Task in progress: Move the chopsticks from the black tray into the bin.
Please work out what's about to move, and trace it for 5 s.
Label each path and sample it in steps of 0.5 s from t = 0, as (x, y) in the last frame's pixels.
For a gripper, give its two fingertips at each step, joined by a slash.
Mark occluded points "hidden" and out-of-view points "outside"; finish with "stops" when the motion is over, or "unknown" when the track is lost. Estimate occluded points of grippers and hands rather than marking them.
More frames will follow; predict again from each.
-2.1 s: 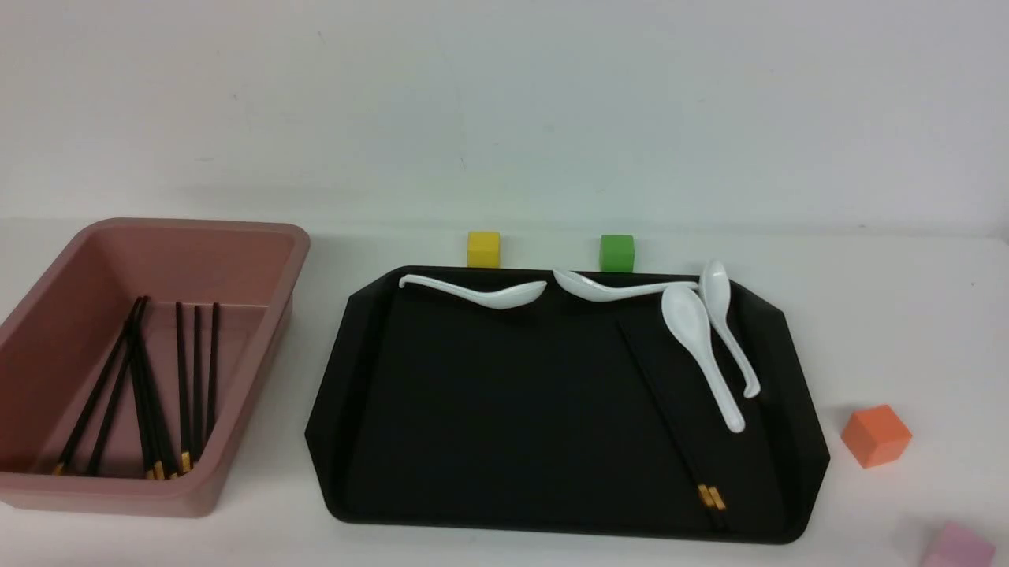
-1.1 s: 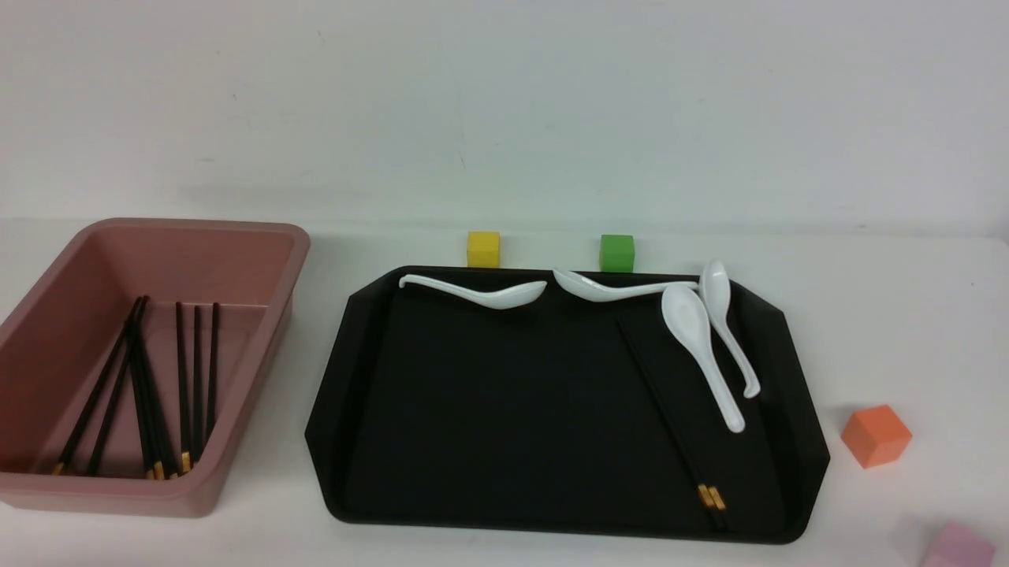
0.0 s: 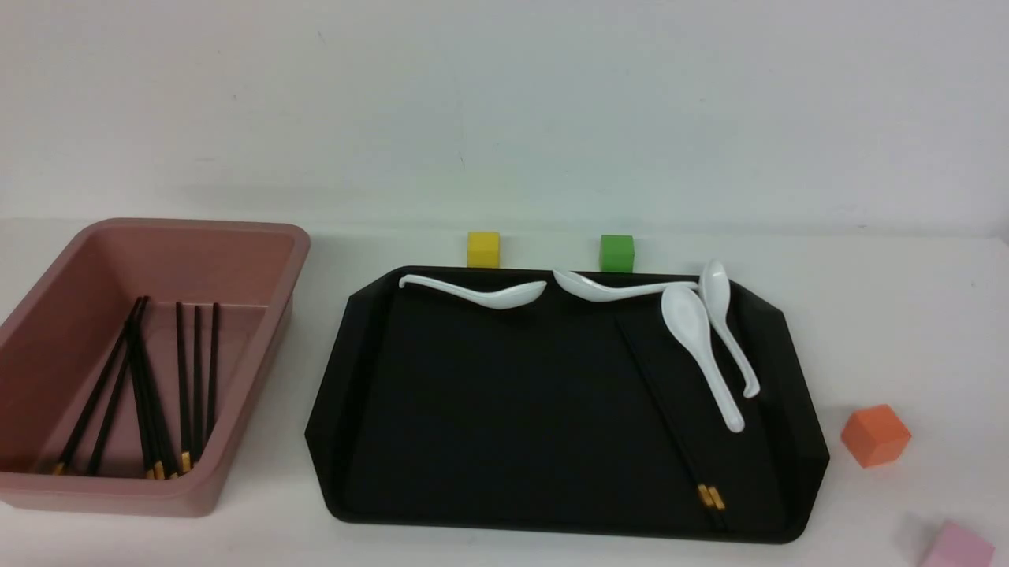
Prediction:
black chopstick with gold band: (673, 422) (673, 422) (673, 422) (673, 422) (673, 422) (665, 424) (443, 300) (310, 306) (232, 309) (238, 307) (243, 306)
black chopstick with gold band: (667, 421) (667, 421) (667, 421) (667, 421) (667, 421) (659, 424) (434, 305) (297, 351) (214, 381) (213, 387) (213, 392)
robot's right gripper: outside (850, 528)/(852, 528) (744, 501)/(745, 500) (680, 479)/(712, 471) (682, 489)/(715, 480) (699, 473)/(715, 467) (413, 341)/(430, 340) (112, 276)/(145, 267) (200, 307)/(222, 296) (613, 83)/(614, 82) outside

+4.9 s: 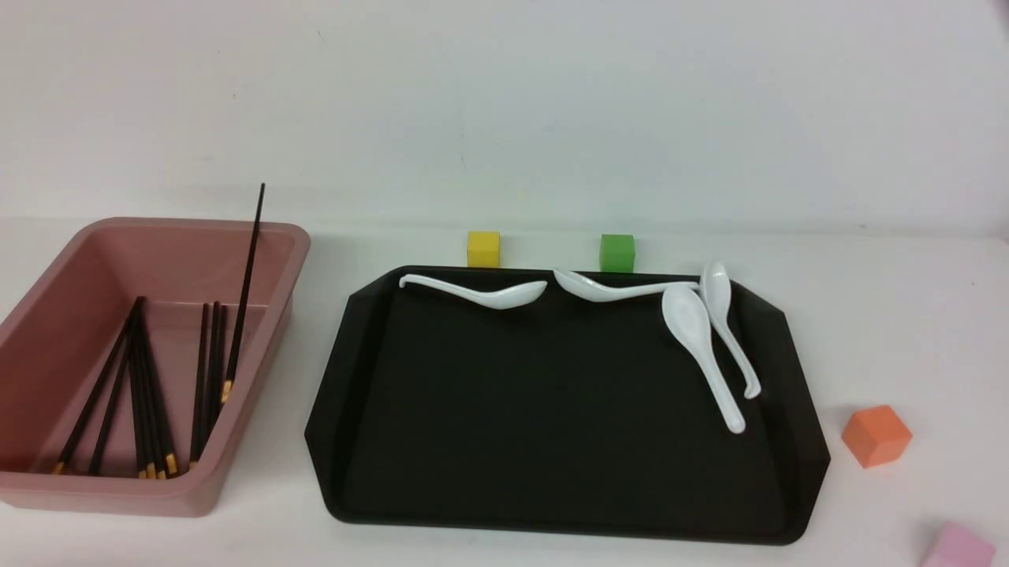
robot's right gripper: outside outside (940, 520)/(943, 517) (942, 554)/(946, 550) outside outside outside stops

